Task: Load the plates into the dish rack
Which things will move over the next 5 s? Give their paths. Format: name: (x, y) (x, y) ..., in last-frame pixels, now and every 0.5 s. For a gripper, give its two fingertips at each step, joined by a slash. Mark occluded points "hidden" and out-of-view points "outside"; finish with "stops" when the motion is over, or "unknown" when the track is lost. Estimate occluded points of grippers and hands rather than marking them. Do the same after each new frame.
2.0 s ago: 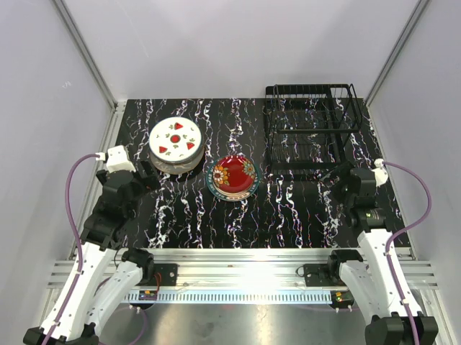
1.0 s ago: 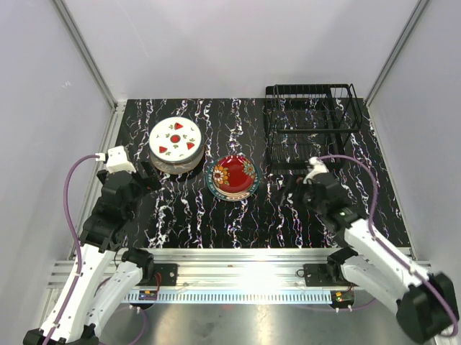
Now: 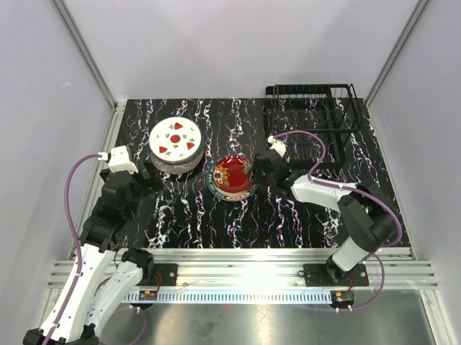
red floral plate: (234, 174) (234, 174) (234, 174) (237, 173) (238, 173) (243, 170) (257, 165) (290, 149) (319, 114) (335, 92) hidden
right gripper: (248, 174)/(252, 183) (248, 174)/(251, 182) (250, 173)/(252, 178) (253, 169)/(256, 175) (254, 169)/(256, 174) (258, 165)/(261, 171) (273, 157)/(276, 162) (307, 138)/(309, 142) (329, 100)/(333, 103) (333, 75)/(339, 76) (337, 74)/(344, 75)

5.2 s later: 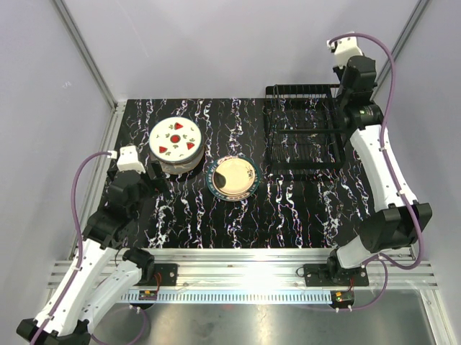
left gripper: (110, 170)/(155, 162) (111, 170)/(156, 162) (112, 170)/(157, 162) (114, 170)/(158, 162) (114, 170)/(158, 162) (114, 170)/(158, 162) (115, 170)/(159, 162) (115, 169)/(160, 162) (116, 168)/(161, 161) (119, 157)/(164, 151) (121, 147)/(167, 142)
right gripper: (340, 75)/(346, 76) (331, 86)/(337, 85) (333, 84)/(339, 83) (337, 83)/(343, 82) (339, 87)/(345, 85) (337, 89)/(347, 88) (337, 84)/(355, 80) (340, 79)/(360, 74) (324, 108)/(337, 123) (294, 143)/(303, 156) (264, 179)/(269, 188)

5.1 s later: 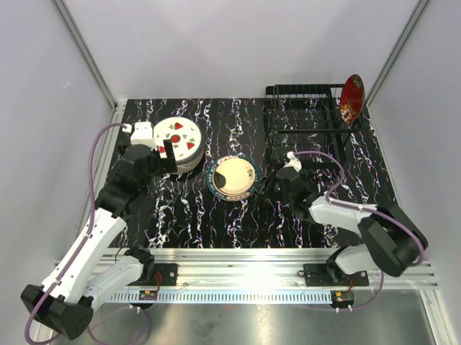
cream plate with dark patch: (234, 175) (234, 175) (234, 176) (237, 176) (241, 174) (248, 170) (279, 147) (311, 120) (334, 100) hidden hidden
right gripper: (259, 184)/(264, 193) (248, 173)/(254, 184) (250, 176)/(254, 182) (255, 176)/(257, 180) (258, 172)/(261, 177) (265, 165)/(268, 169) (300, 143)/(303, 147) (321, 117)/(326, 121) (329, 96)/(336, 97) (331, 85)/(337, 85) (335, 82)/(342, 82)

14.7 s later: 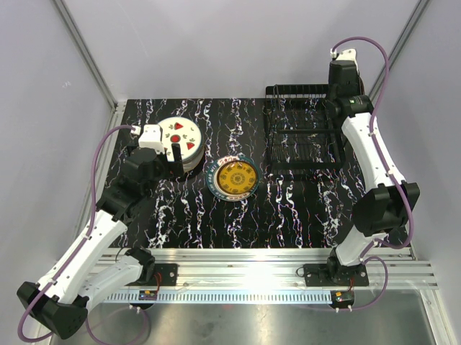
right gripper: (341, 81)/(347, 81) (341, 83)/(348, 83) (335, 82)/(357, 79) (340, 77)/(370, 73) (338, 97)/(363, 99) (315, 134)/(330, 141) (279, 168)/(290, 176) (260, 179)/(268, 187) (252, 176)/(258, 184) (253, 177)/(257, 184) (253, 179)/(257, 183)

